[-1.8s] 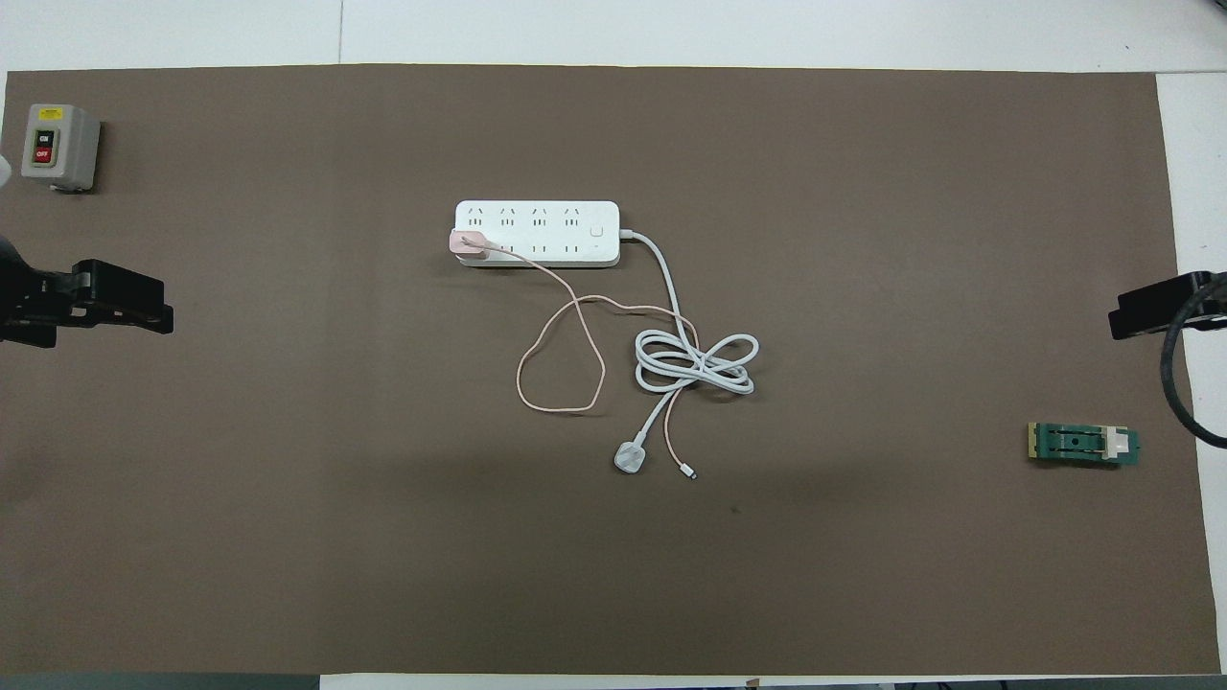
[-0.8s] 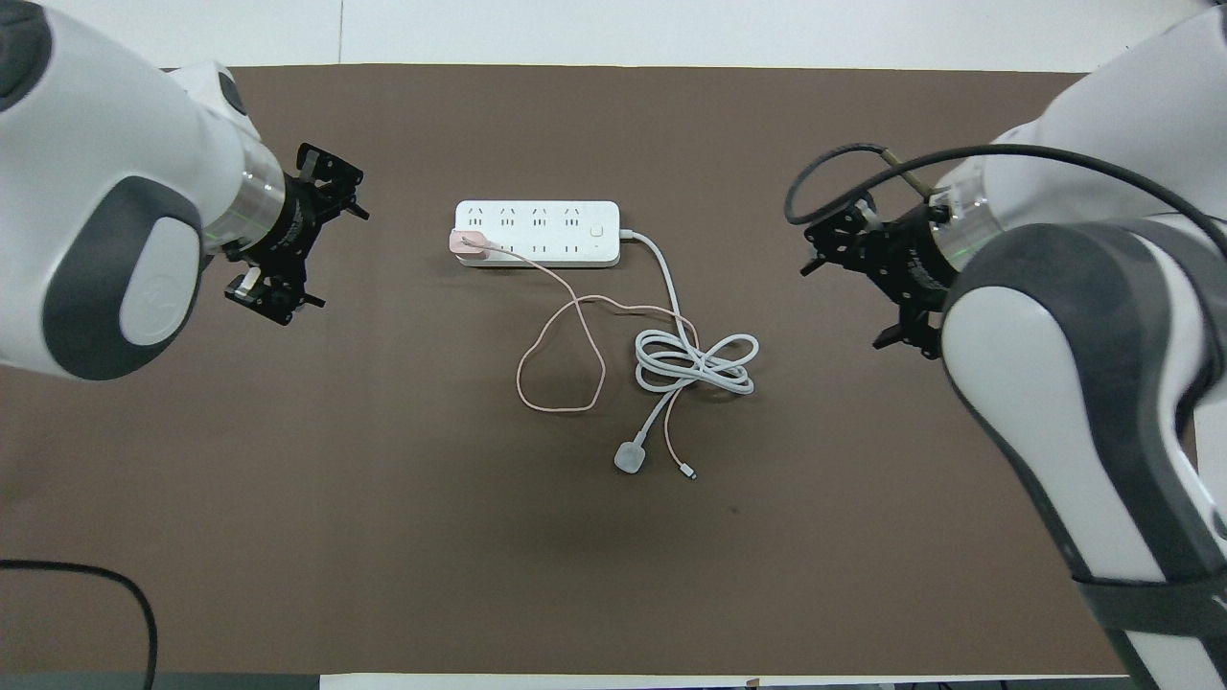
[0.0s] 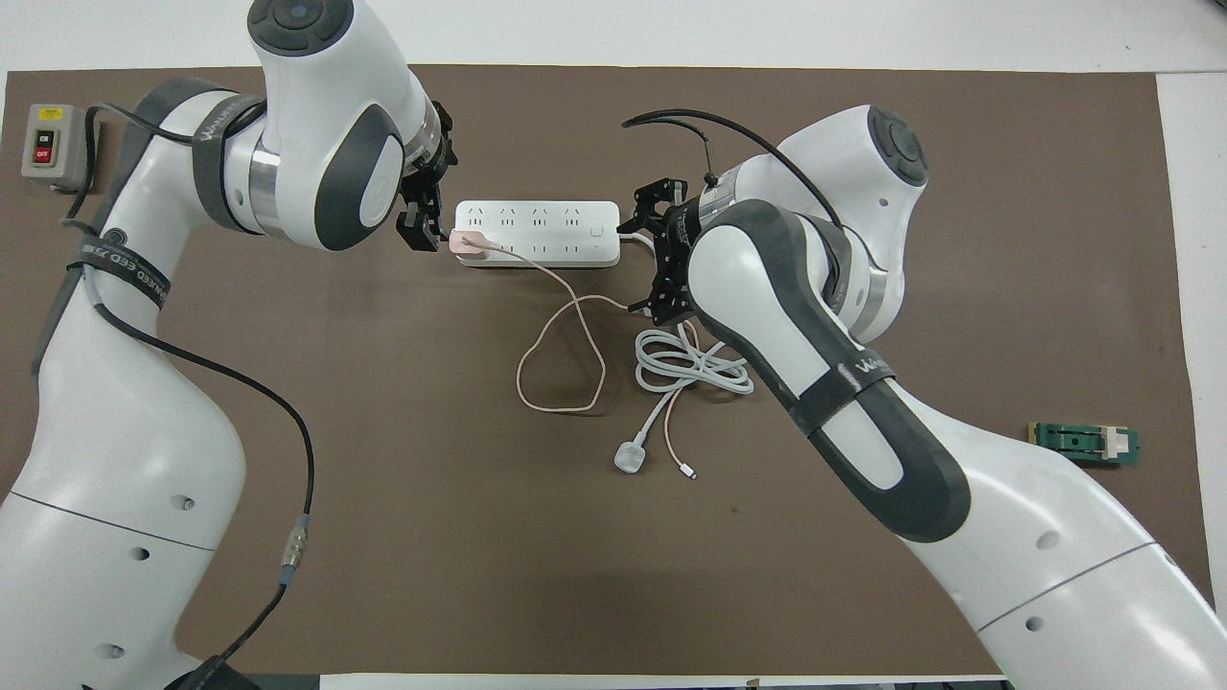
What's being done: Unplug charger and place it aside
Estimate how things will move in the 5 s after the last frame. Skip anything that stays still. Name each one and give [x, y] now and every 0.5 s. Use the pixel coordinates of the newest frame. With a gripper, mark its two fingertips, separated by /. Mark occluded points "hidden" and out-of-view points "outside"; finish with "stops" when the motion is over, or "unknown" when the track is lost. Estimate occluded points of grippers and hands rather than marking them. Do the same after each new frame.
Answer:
robot's left gripper: [445, 162]/[438, 232] [454, 168]/[454, 237] [456, 187]/[460, 254] [462, 198]/[466, 265] [463, 201]/[467, 267] stops
robot's right gripper: [640, 305]/[628, 233] [605, 283]/[601, 216] [583, 263]/[579, 197] [578, 269]/[572, 205] [574, 277]/[567, 213] [576, 272]/[569, 209] stops

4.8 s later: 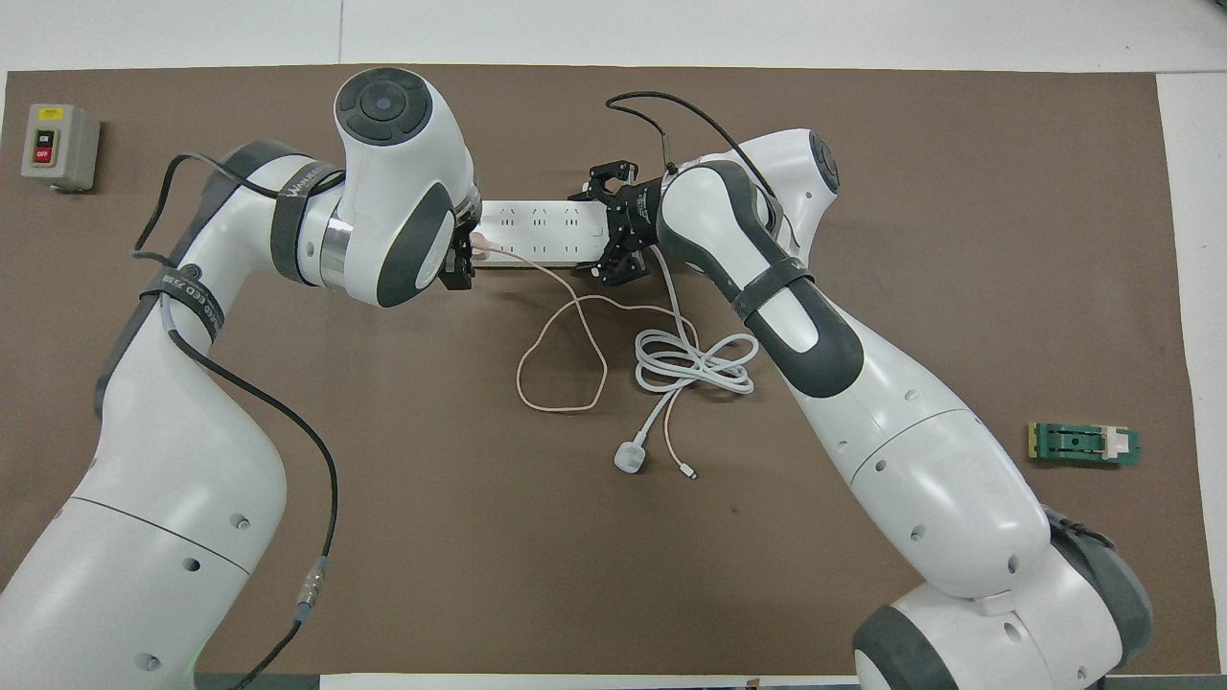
pink charger: [468, 241] [470, 241] [470, 238] [470, 238] [468, 238] [461, 240] [447, 245] [396, 262] [343, 290] [330, 315] [321, 345]
robot's left gripper: [465, 205]/[466, 269] [467, 218]/[468, 270] [470, 231]/[470, 254] [470, 232]/[470, 254] [470, 231]/[469, 254] [454, 231]/[453, 255] [455, 232]/[447, 254] [412, 255]/[390, 269] [358, 292]/[332, 296] [357, 318]/[332, 319] [344, 346]/[319, 345]
robot's right gripper: [579, 266]/[571, 205] [579, 266]/[571, 205] [579, 266]/[571, 205] [579, 266]/[571, 205] [579, 266]/[571, 205] [579, 266]/[571, 205] [579, 266]/[571, 205] [577, 268]/[569, 205] [578, 268]/[570, 205] [599, 265]/[589, 202] [634, 253]/[621, 187]

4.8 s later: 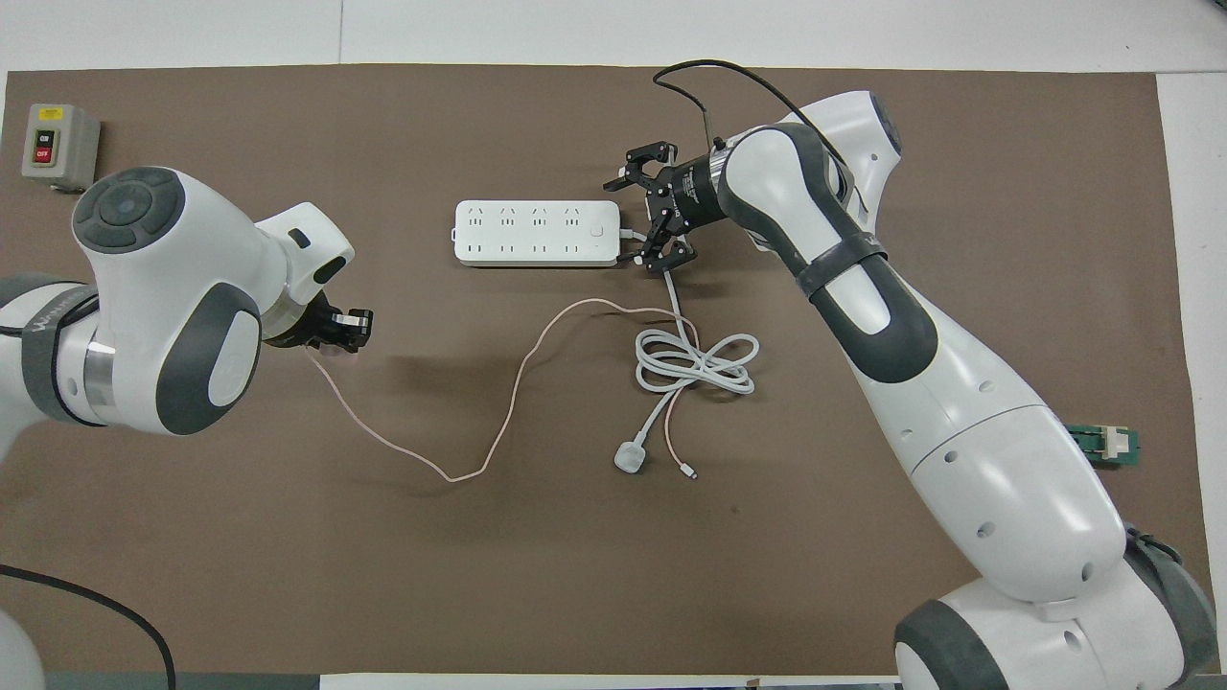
pink charger: [326, 337] [311, 358] [295, 377] [278, 397] [256, 409] [245, 414] stops
robot's left gripper: [353, 340]/[328, 340] [338, 358]/[314, 356] [328, 369]/[306, 367] [287, 393]/[267, 391] [258, 406]/[242, 404] [233, 410]/[186, 406] [234, 387]/[181, 390] [278, 346]/[207, 365] [206, 279]/[121, 308] [154, 296]/[55, 319] [159, 308]/[58, 323]
robot's right gripper: [618, 257]/[606, 192] [660, 245]/[644, 175] [749, 230]/[723, 150] [892, 244]/[832, 171] [1096, 216]/[998, 202] outside/[1128, 260] outside/[1155, 318] outside/[1141, 315] outside/[1127, 314] stops

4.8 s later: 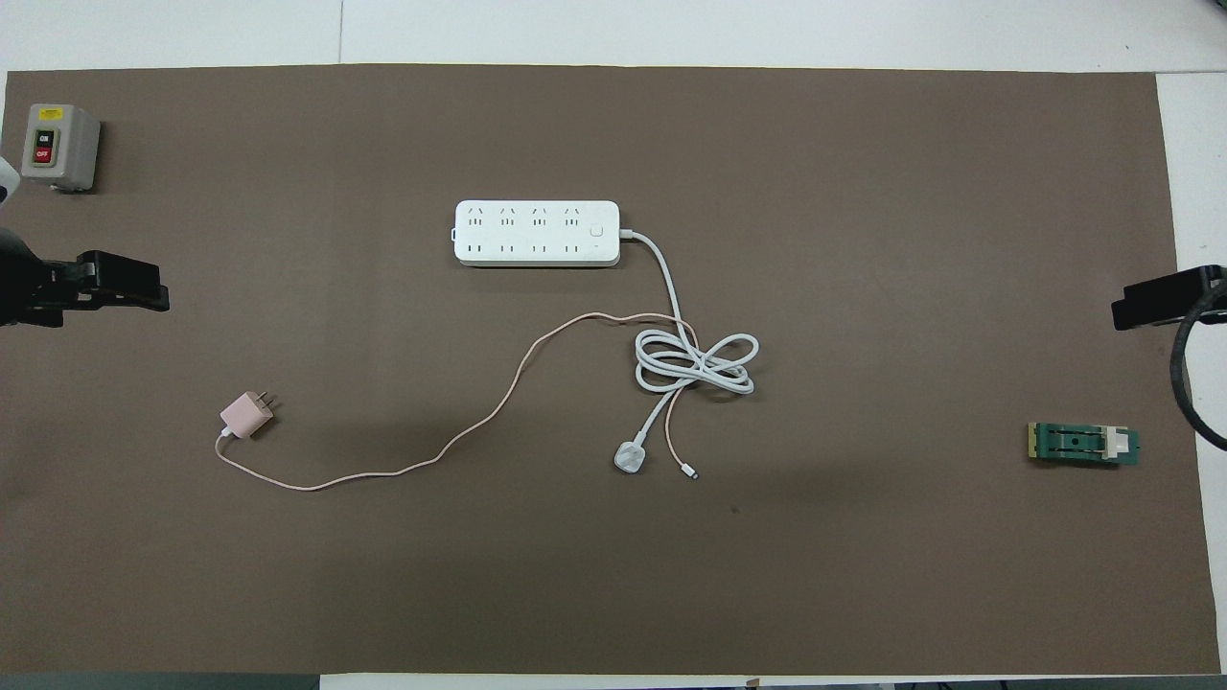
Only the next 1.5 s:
robot's left gripper: [157, 298]/[57, 314] [174, 320]/[72, 333] stops

